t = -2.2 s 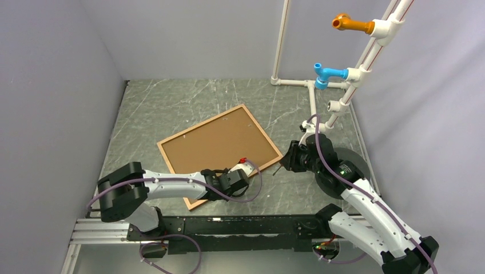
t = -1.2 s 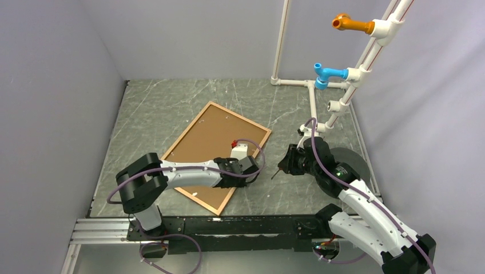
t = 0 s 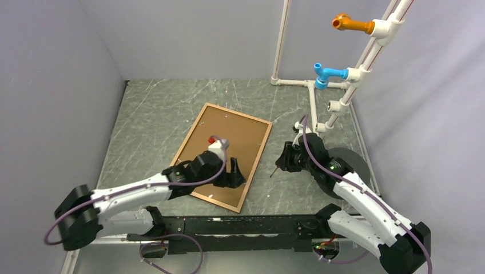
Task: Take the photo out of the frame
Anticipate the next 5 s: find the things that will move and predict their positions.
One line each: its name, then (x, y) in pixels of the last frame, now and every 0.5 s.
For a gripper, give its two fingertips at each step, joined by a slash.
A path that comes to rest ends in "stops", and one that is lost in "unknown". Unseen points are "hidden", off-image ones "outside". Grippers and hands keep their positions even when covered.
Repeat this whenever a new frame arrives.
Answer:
blue and red screwdriver: (280, 165) (274, 151) (269, 137) (265, 127) (265, 128) (264, 133) (265, 132) (266, 127) (266, 131) (267, 138) (278, 147)
robot's left gripper: (229, 177)/(245, 179) (212, 199)/(224, 200) (210, 205)/(223, 207) (210, 204)/(224, 207) (211, 204)/(225, 206) (213, 203)/(227, 205) (214, 202)/(228, 204) (214, 202)/(228, 204) (214, 203)/(228, 205) (214, 202)/(228, 204) (210, 195)/(226, 198)
robot's right gripper: (278, 162)/(282, 162) (270, 152)/(275, 152) (262, 131)/(267, 130) (260, 126)/(265, 125) (261, 128)/(266, 128) (261, 133)/(266, 133) (262, 129)/(267, 128) (262, 127)/(267, 126) (262, 129)/(267, 129) (260, 132)/(264, 132) (275, 146)/(280, 145)

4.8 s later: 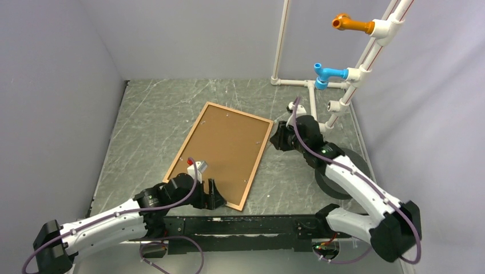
blue and red screwdriver: (277, 143) (280, 155) (281, 156) (282, 157) (283, 158) (283, 160) (275, 153) (259, 148) hidden hidden (256, 161)
robot's left gripper: (211, 199)/(226, 201) (209, 192)/(225, 195) (219, 192)/(231, 207) (230, 192)/(235, 212) (239, 192)/(243, 201) (254, 188)/(260, 197) (238, 186)/(251, 200) (215, 197)/(231, 207) (217, 197)/(232, 204) stops
robot's right gripper: (272, 139)/(276, 138) (277, 153)/(281, 153) (278, 154)/(282, 154) (279, 155)/(284, 154) (280, 156)/(284, 155) (280, 158)/(285, 158) (272, 152)/(277, 152) (255, 144)/(260, 143) (252, 151)/(257, 149) (252, 155)/(257, 153) (252, 158)/(257, 156)

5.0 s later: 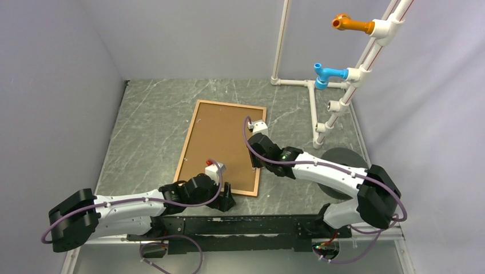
wooden picture frame with brown backing: (224, 147) (224, 147) (224, 147) (222, 147) (219, 147) (217, 148) (212, 150) (212, 151) (211, 152) (213, 152) (217, 150)
blue and red screwdriver: (256, 161) (255, 158) (267, 164) (277, 167) (281, 167) (285, 168) (286, 168) (285, 168) stops
robot's left gripper: (220, 196)/(235, 203) (220, 197)/(235, 204) (208, 184)/(227, 193) (205, 182)/(222, 194) (210, 181)/(226, 195) (219, 187)/(223, 192) (236, 185)/(236, 185) (256, 171)/(256, 171) (231, 186)/(245, 196) (230, 198)/(238, 218) (247, 191)/(251, 197)
robot's right gripper: (252, 158)/(257, 156) (248, 158)/(253, 157) (262, 159)/(267, 157) (274, 160)/(279, 159) (278, 163)/(283, 162) (279, 163)/(284, 162) (283, 162)/(288, 161) (282, 164)/(287, 164) (279, 164)/(284, 164) stops

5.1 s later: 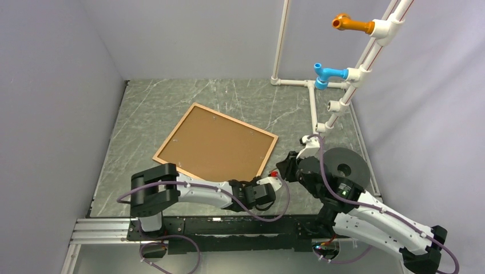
blue and red screwdriver: (283, 167) (291, 166) (285, 159) (277, 151) (269, 144) (266, 147) (264, 148) (260, 155) (254, 167) (250, 171) (241, 172)
robot's left gripper: (249, 190)/(253, 196) (251, 186)/(263, 201) (221, 186)/(238, 195) (214, 197)/(231, 203) (217, 198)/(234, 204) (220, 197)/(237, 204) (223, 197)/(240, 204) (219, 195)/(236, 200) (206, 187)/(223, 183) (194, 186)/(210, 178) (190, 183)/(206, 173)
robot's right gripper: (278, 163)/(283, 163) (290, 161)/(295, 162) (279, 159)/(284, 159) (268, 139)/(273, 139) (268, 139)/(274, 138) (268, 142)/(273, 141) (260, 144)/(264, 144) (260, 151)/(265, 151) (249, 166)/(253, 164) (246, 170)/(251, 168) (235, 168)/(239, 166)

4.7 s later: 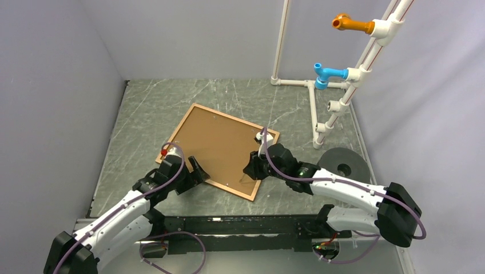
blue and red screwdriver: (249, 170) (237, 173) (232, 176) (237, 178) (234, 176) (210, 165) (189, 154) (184, 153) (190, 155) (199, 156) hidden
robot's left gripper: (192, 185)/(208, 176) (190, 183)/(206, 173) (192, 184)/(207, 172) (192, 182)/(206, 169) (189, 183)/(204, 170) (168, 174)/(184, 161) (143, 175)/(161, 162) (145, 179)/(163, 166) (147, 179)/(166, 167) (148, 179)/(167, 167) (154, 181)/(172, 169)
robot's right gripper: (244, 170)/(249, 168) (228, 168)/(232, 165) (224, 176)/(228, 172) (236, 177)/(241, 173) (230, 175)/(234, 172) (208, 163)/(213, 160) (180, 152)/(185, 150) (180, 152)/(184, 150) (185, 154)/(190, 152) (198, 152)/(202, 149) (238, 150)/(243, 148)

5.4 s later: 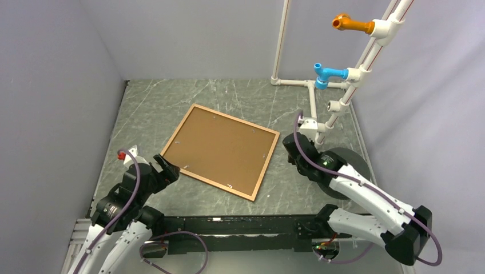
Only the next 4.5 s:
blue and red screwdriver: hidden hidden hidden (304, 163) (308, 161) (312, 158) stops
robot's left gripper: (160, 179)/(178, 168) (163, 177)/(181, 167) (164, 175)/(183, 167) (165, 174)/(183, 167) (165, 175)/(183, 168) (164, 177)/(182, 169) (180, 184)/(198, 176) (190, 190)/(204, 180) (189, 193)/(203, 181) (194, 192)/(204, 178)
robot's right gripper: (294, 151)/(299, 151) (296, 158)/(302, 157) (299, 163)/(304, 161) (303, 165)/(308, 164) (305, 165)/(309, 164) (295, 159)/(313, 155) (245, 181)/(262, 170) (232, 200)/(240, 190) (232, 195)/(238, 187) (231, 196)/(233, 193)

